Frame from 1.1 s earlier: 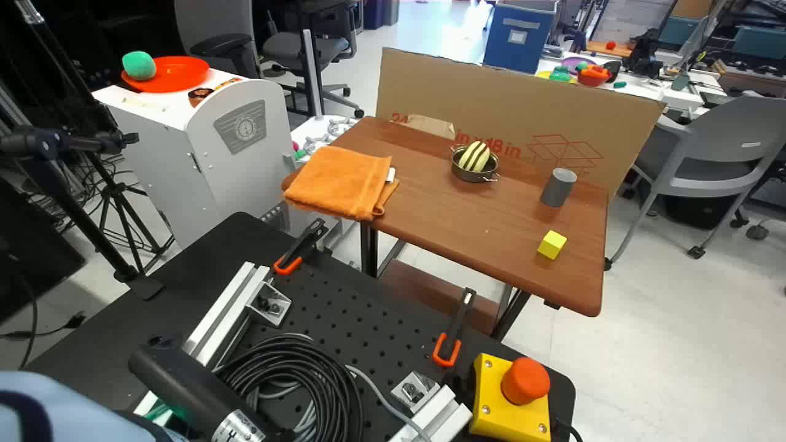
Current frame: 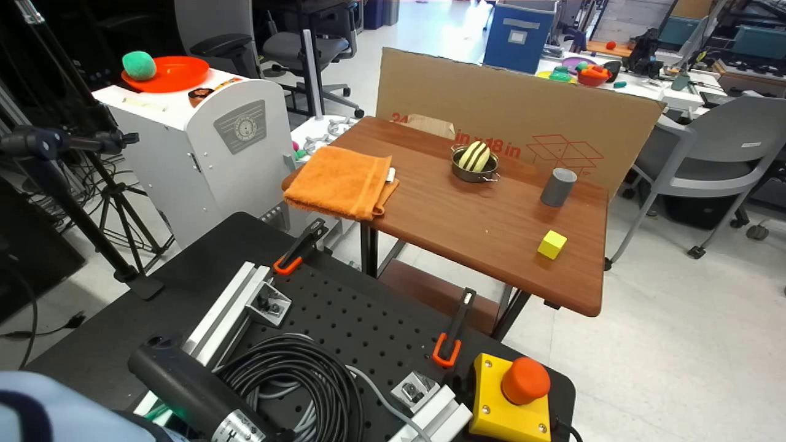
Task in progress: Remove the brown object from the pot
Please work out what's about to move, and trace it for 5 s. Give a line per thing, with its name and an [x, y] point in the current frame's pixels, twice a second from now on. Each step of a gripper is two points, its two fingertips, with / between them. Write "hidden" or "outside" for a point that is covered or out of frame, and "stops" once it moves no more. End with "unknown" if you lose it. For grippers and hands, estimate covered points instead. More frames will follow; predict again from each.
yellow and brown striped plush: [474, 157] [474, 157] [474, 157] [474, 157] [474, 157] [474, 157] [474, 157] [474, 157] [471, 160] [468, 164] [479, 134]
gripper: outside outside [742, 3]/outside [567, 80]/[486, 63] [538, 84]/[478, 71] [524, 129]/[477, 113] [504, 154]/[463, 137] [492, 159]/[456, 144] [489, 160]/[462, 148] [475, 166]/[467, 162] [484, 131]/[479, 129]

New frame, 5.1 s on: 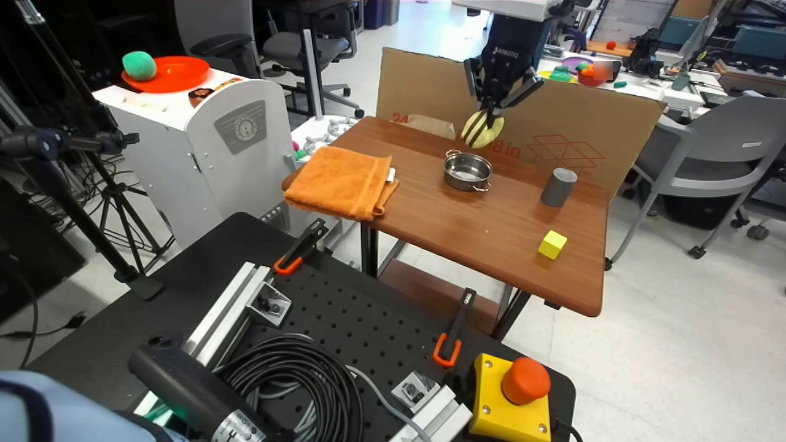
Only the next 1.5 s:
yellow and brown striped plush: [481, 129] [496, 170] [493, 205] [484, 216]
gripper: [487, 129]/[482, 127] [501, 170]/[495, 167] [499, 209]/[494, 206] [495, 222]/[470, 208]

